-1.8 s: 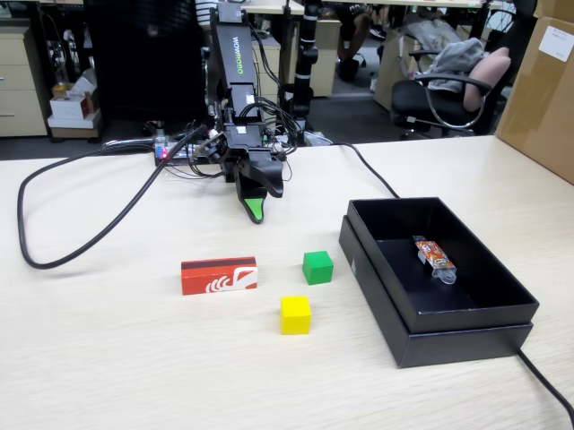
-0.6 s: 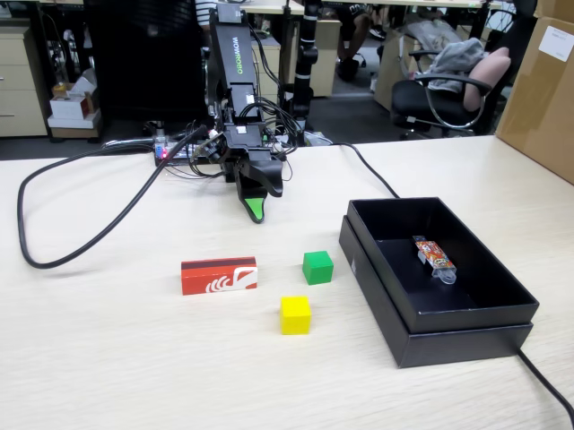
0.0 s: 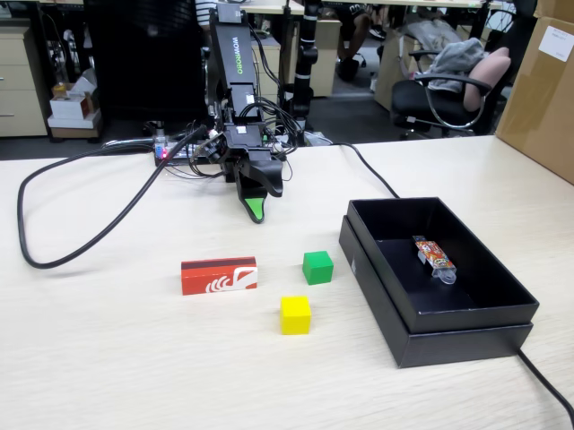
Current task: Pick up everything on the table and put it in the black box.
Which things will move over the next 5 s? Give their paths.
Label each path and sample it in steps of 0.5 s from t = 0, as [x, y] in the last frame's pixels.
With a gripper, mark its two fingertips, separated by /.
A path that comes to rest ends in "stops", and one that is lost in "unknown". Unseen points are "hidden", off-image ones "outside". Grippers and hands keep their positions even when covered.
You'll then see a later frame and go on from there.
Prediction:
black robot gripper: [258, 222]/[278, 196] [258, 222]/[278, 196] [258, 222]/[278, 196] [258, 222]/[278, 196] [258, 222]/[278, 196] [258, 222]/[278, 196] [256, 221]/[275, 199] [264, 211]/[285, 199] [280, 197]/[303, 197] [295, 184]/[321, 194] [300, 211]/[325, 230]

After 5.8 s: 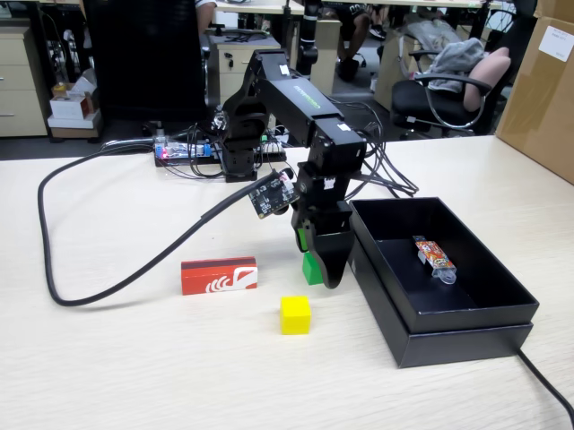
green cube: [317, 268] [314, 265] [311, 262] [297, 219] [343, 142] [384, 174] [380, 183] [370, 197] [371, 245] stops
black robot gripper: [307, 255]/[332, 287] [306, 258]/[325, 283] [306, 260]/[317, 279] [291, 219]/[302, 234] [335, 150]/[360, 150] [374, 179]/[401, 184] [370, 187]/[397, 194] [361, 199]/[387, 209] [362, 207]/[413, 211] [310, 196]/[346, 201] [233, 218]/[252, 233]

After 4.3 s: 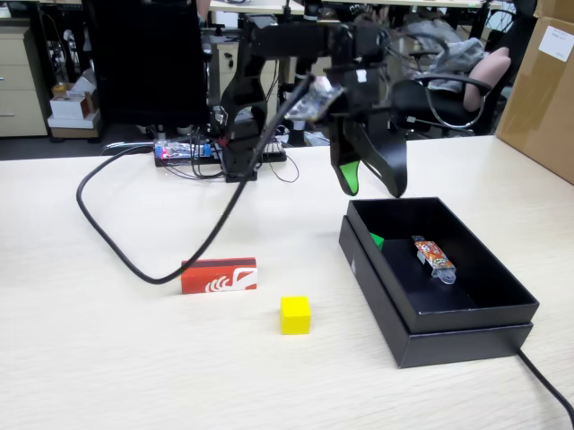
red and white carton: [219, 276] [219, 276] [219, 276] [218, 269] [258, 225] [353, 174] [387, 183] [403, 208] [406, 232] [401, 247] [399, 247]
black robot gripper: [352, 194]/[397, 196] [246, 198]/[268, 208] [213, 248]/[228, 270] [212, 262]/[219, 285] [250, 224]/[261, 243] [339, 181]/[361, 191] [371, 190]/[397, 198] [387, 212]/[415, 219] [393, 229]/[429, 231] [380, 215]/[425, 205] [323, 211]/[359, 201]

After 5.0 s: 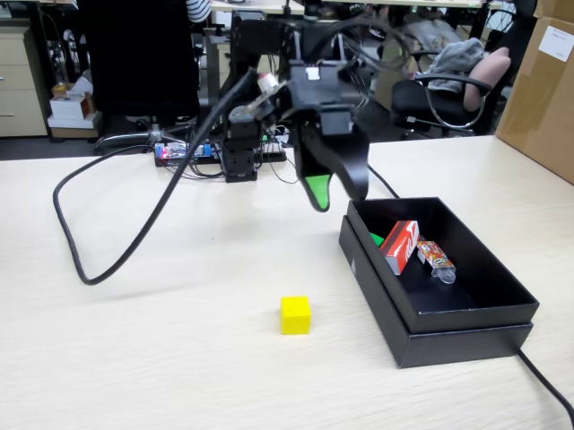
yellow cube: [295, 315] [295, 315] [295, 315] [295, 315] [295, 315] [295, 314] [302, 277] [331, 215] [375, 193] [398, 209] [406, 238]
black robot gripper: [323, 211]/[359, 201] [284, 280]/[307, 298] [282, 299]/[301, 320] [284, 301]/[296, 322] [287, 308]/[297, 332] [287, 311]/[296, 335] [294, 277]/[301, 297] [322, 220]/[336, 232] [365, 202]/[389, 204] [388, 215]/[419, 210] [387, 229]/[423, 219]

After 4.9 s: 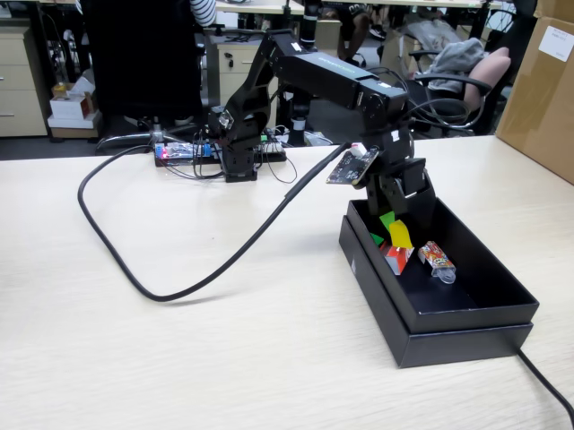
yellow cube: [402, 234] [421, 256] [437, 273] stops
black robot gripper: [391, 236]/[425, 228] [372, 201]/[414, 184] [342, 180]/[387, 161] [286, 209]/[319, 202] [268, 220]/[291, 206] [262, 226]/[279, 205] [259, 225]/[274, 201] [256, 223]/[269, 197] stops

